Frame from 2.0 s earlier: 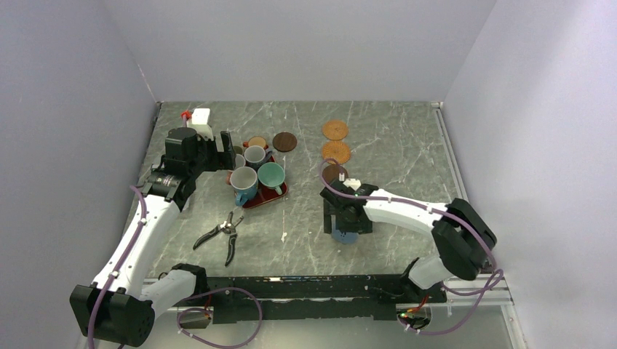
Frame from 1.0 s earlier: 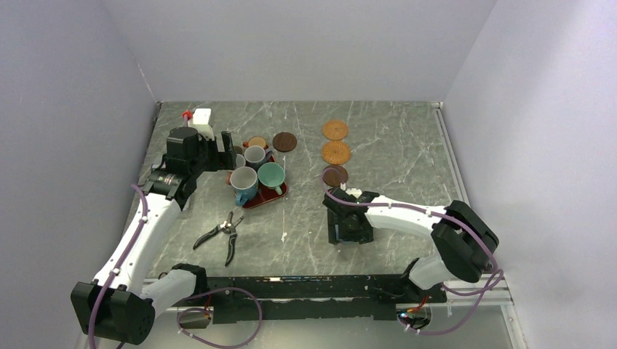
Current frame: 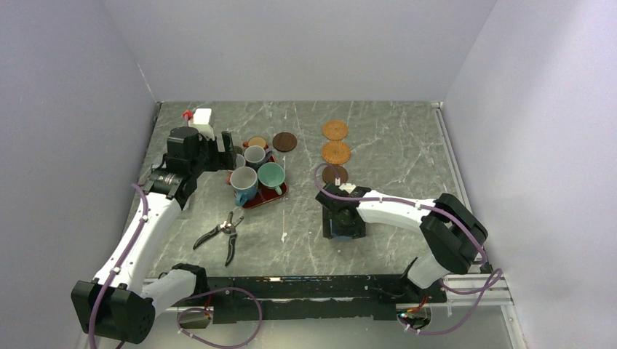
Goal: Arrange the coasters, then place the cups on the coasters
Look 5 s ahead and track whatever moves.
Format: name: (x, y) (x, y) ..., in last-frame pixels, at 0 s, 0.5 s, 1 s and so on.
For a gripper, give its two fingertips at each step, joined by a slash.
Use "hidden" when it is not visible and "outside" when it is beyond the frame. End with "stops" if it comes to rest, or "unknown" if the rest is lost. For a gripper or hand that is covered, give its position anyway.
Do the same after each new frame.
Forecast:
dark brown wooden coaster: (284, 142) (284, 142) (284, 142) (284, 142) (284, 142) (284, 142) (284, 142) (285, 142) (289, 148) (298, 160) (302, 176)
robot's right gripper: (330, 236)/(353, 236) (330, 231)/(352, 231) (330, 227)/(352, 228) (327, 215)/(355, 214) (304, 155)/(327, 152) (289, 137)/(309, 133) (290, 142)/(309, 136) (292, 145)/(311, 138) (297, 152)/(316, 144) (304, 164)/(323, 157) (306, 182)/(324, 173)

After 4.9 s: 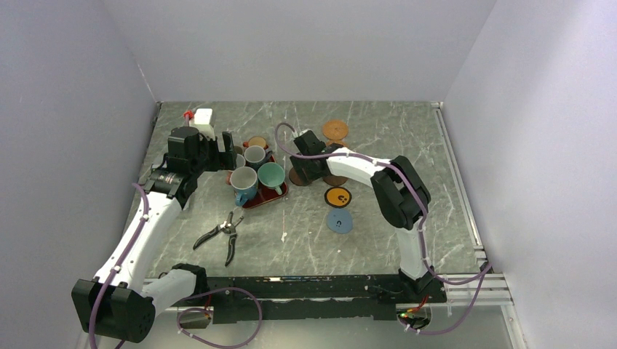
dark brown wooden coaster: (302, 174) (304, 193) (307, 222) (308, 225) (308, 225) (308, 225) (309, 225) (316, 245) (325, 256) stops
robot's left gripper: (209, 153)/(236, 154) (209, 153)/(236, 154) (209, 153)/(236, 154) (209, 152)/(236, 153) (209, 151)/(236, 153) (209, 151)/(236, 153) (209, 151)/(236, 153) (209, 151)/(237, 153) (224, 154)/(249, 158) (271, 186)/(290, 196) (299, 243)/(312, 262)
robot's right gripper: (306, 180)/(324, 171) (307, 201)/(325, 192) (309, 228)/(327, 218) (311, 245)/(331, 234) (288, 220)/(312, 207) (289, 214)/(311, 202) (294, 219)/(314, 209) (300, 240)/(319, 228) (309, 247)/(331, 234) (337, 186)/(363, 185) (357, 171)/(382, 175)

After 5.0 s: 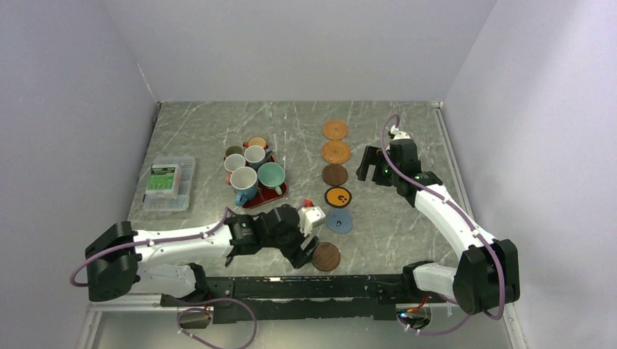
dark brown wooden coaster: (325, 256) (326, 256) (329, 256) (335, 251) stops
robot's left gripper: (299, 239)/(312, 258) (306, 255)/(315, 275) (314, 252)/(322, 269) (318, 249)/(326, 263) (318, 246)/(327, 260) (316, 243)/(329, 260) (311, 222)/(329, 244) (260, 161)/(284, 170) (225, 156)/(250, 158) stops
robot's right gripper: (358, 172)/(383, 176) (356, 170)/(380, 174) (357, 169)/(380, 173) (356, 169)/(380, 173) (356, 171)/(379, 175) (356, 171)/(379, 175) (358, 170)/(381, 174) (344, 171)/(367, 173) (294, 172)/(314, 170) (277, 176)/(290, 173) (281, 176)/(284, 175)

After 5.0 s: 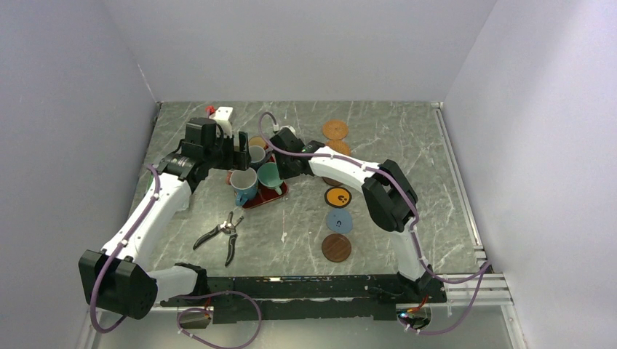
green cup: (271, 176) (272, 180) (284, 191) (292, 200) (293, 201) (294, 200) (294, 199) (294, 199) (294, 199) (293, 201) (311, 164)
robot's right gripper: (281, 176)/(284, 175) (282, 174)/(283, 174) (293, 170)/(293, 169) (299, 190)/(300, 190) (298, 193)/(300, 191) (299, 185)/(309, 178) (305, 194)/(319, 195) (301, 202)/(311, 204) (302, 205)/(310, 206) (306, 203)/(306, 203) (318, 172)/(319, 172)

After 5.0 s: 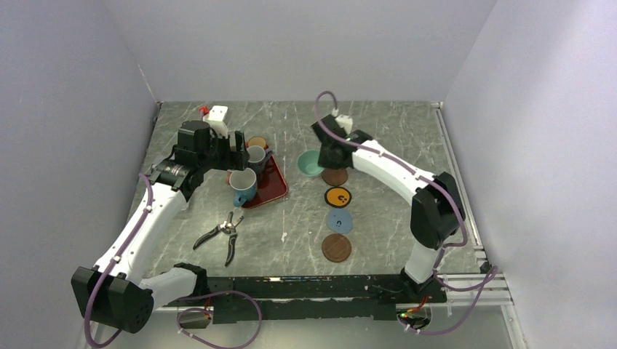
green cup: (311, 163) (333, 137) (335, 122) stops
robot's right gripper: (326, 164)/(326, 165) (349, 138)/(349, 138) (346, 125)/(347, 125) (346, 126)/(346, 126) (346, 129)/(347, 130) (347, 128)/(347, 129) (343, 123)/(351, 128) (338, 121)/(350, 127) (335, 121)/(349, 127) (336, 111)/(355, 118) (346, 132)/(366, 136)

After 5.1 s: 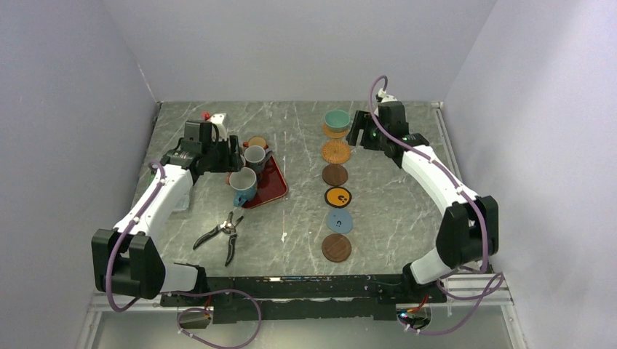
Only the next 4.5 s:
blue mug with white interior: (243, 185) (243, 185) (245, 184) (254, 184) (260, 184) (263, 183) (262, 184) (261, 184) (273, 170) (310, 138)
robot's left gripper: (225, 165)/(243, 165) (227, 180)/(241, 179) (233, 185)/(242, 184) (245, 181)/(247, 181) (253, 178)/(255, 178) (244, 165)/(260, 169) (207, 157)/(227, 156) stops
robot's right gripper: (348, 138)/(368, 141) (347, 143)/(368, 146) (346, 145)/(366, 147) (345, 149)/(365, 152) (332, 156)/(351, 157) (295, 166)/(313, 163) (272, 168)/(286, 161) (269, 175)/(271, 173) (279, 171)/(280, 171) (324, 133)/(325, 133)

